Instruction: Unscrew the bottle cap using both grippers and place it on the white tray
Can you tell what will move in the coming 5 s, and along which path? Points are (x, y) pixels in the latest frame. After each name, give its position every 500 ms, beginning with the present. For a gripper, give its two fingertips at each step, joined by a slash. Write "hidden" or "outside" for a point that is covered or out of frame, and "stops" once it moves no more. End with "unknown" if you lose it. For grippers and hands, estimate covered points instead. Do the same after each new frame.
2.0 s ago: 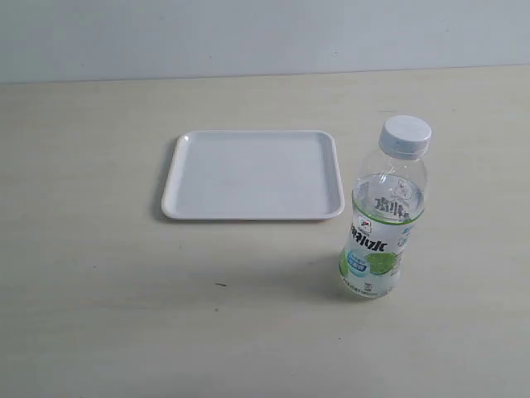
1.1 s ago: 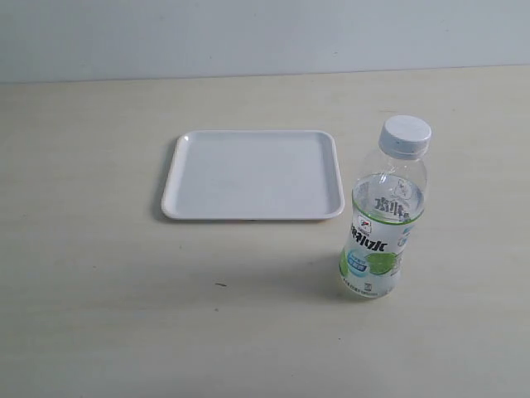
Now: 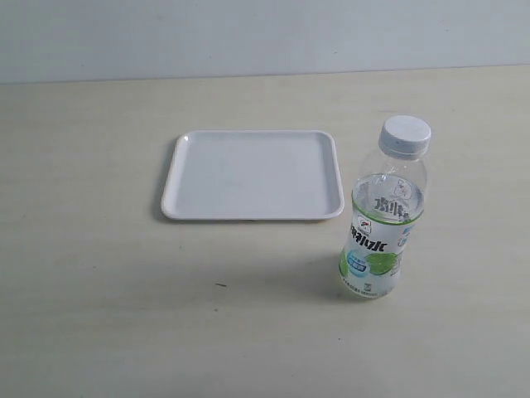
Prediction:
clear plastic bottle with lime label: (383, 218) (383, 218) (383, 218) (383, 218) (383, 218) (383, 219) (358, 217) (307, 216) (298, 221) stops
white bottle cap: (406, 134) (406, 134) (406, 134) (406, 134) (406, 134) (405, 134) (396, 136) (337, 134) (328, 141) (329, 145) (330, 147)
robot's left gripper: outside (228, 171)/(240, 197) (317, 188)/(347, 257) (372, 195)/(410, 267) (379, 187)/(427, 249) (388, 197)/(417, 233) (365, 201)/(390, 243) (304, 202)/(326, 243) (307, 208)/(325, 252) stops
robot's right gripper: outside outside outside outside outside outside outside outside outside outside (471, 13)/(471, 13)

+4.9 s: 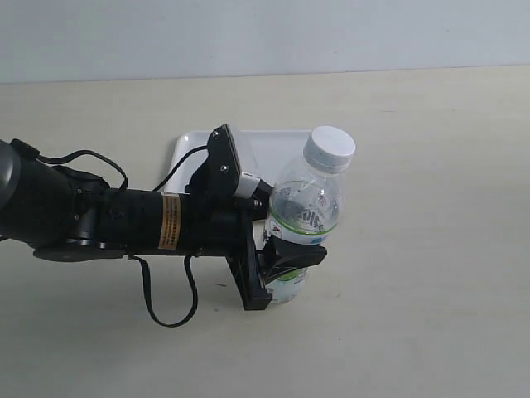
robot's right gripper: outside (355, 87)/(360, 86) (303, 135)/(350, 110) (309, 158)/(354, 132) (304, 167)/(348, 143) (310, 164)/(342, 147) (322, 173)/(328, 139) (332, 173)/(320, 133) (347, 169)/(307, 134) (349, 169)/(301, 127) (338, 177)/(308, 112)

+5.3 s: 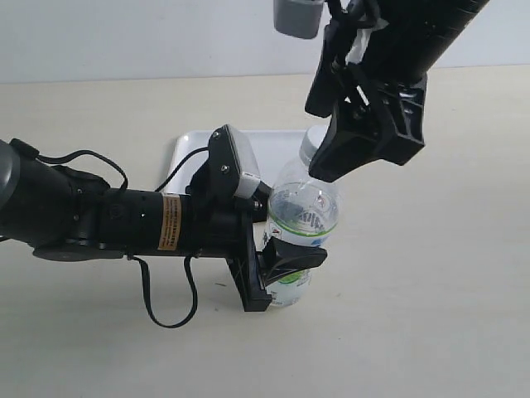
robot's right gripper: (317, 175)/(313, 116) (294, 163)/(331, 127) (304, 160)/(346, 127) (306, 160)/(347, 127) (308, 158)/(346, 128) (309, 158)/(344, 129) (311, 156)/(342, 130) (313, 155)/(338, 131) (321, 160)/(329, 126) (329, 163)/(321, 123) (338, 147)/(323, 125)

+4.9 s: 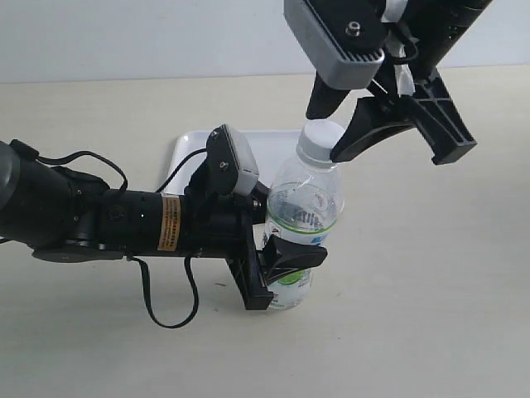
white bottle cap: (321, 139) (319, 136) (319, 135) (319, 136) (320, 136) (320, 136) (320, 136) (319, 136) (318, 136) (319, 133) (323, 127)
robot's right gripper: (339, 161)/(315, 120) (345, 132)/(345, 131) (356, 147)/(338, 93) (291, 150)/(322, 117) (301, 140)/(341, 112) (301, 145)/(338, 120) (302, 157)/(338, 131) (304, 150)/(332, 130) (316, 161)/(320, 126) (334, 161)/(312, 120) (348, 158)/(314, 120)

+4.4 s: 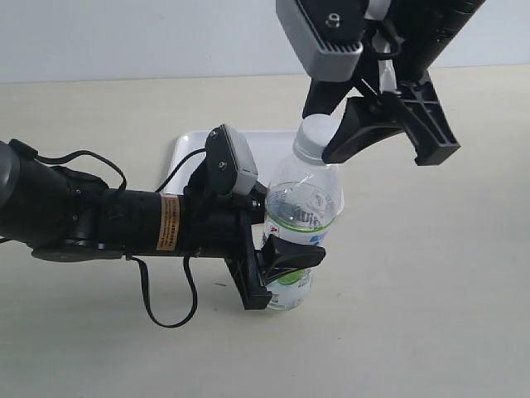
clear plastic bottle with lime label: (298, 221) (297, 221) (296, 220) (287, 216) (246, 206) (243, 204) (241, 203) (238, 202) (238, 202) (234, 202) (233, 202)
white bottle cap: (318, 134) (323, 128) (327, 121) (348, 2) (307, 95) (300, 121) (292, 148) (286, 170) stops
robot's left gripper: (306, 214)/(325, 256) (306, 213)/(325, 255) (307, 213)/(325, 255) (293, 205)/(315, 247) (250, 194)/(279, 229) (242, 190)/(272, 223) (242, 190)/(272, 223) (242, 190)/(272, 223) (243, 191)/(273, 223) (233, 181)/(284, 234) (196, 187)/(250, 246)
robot's right gripper: (331, 162)/(311, 121) (347, 158)/(314, 120) (340, 142)/(307, 103) (348, 27)/outside (301, 120)/(307, 94) (292, 157)/(305, 139) (278, 181)/(291, 162) (273, 190)/(296, 158) (324, 104)/(351, 88) (324, 104)/(351, 87) (331, 78)/(347, 69)

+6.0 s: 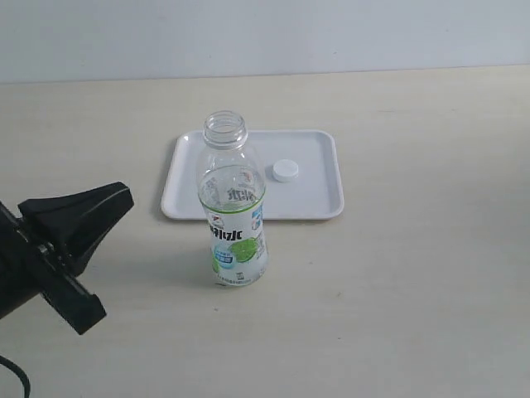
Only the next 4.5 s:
robot's left gripper: (127, 191)/(127, 191) (37, 162)/(37, 162) outside outside outside stops

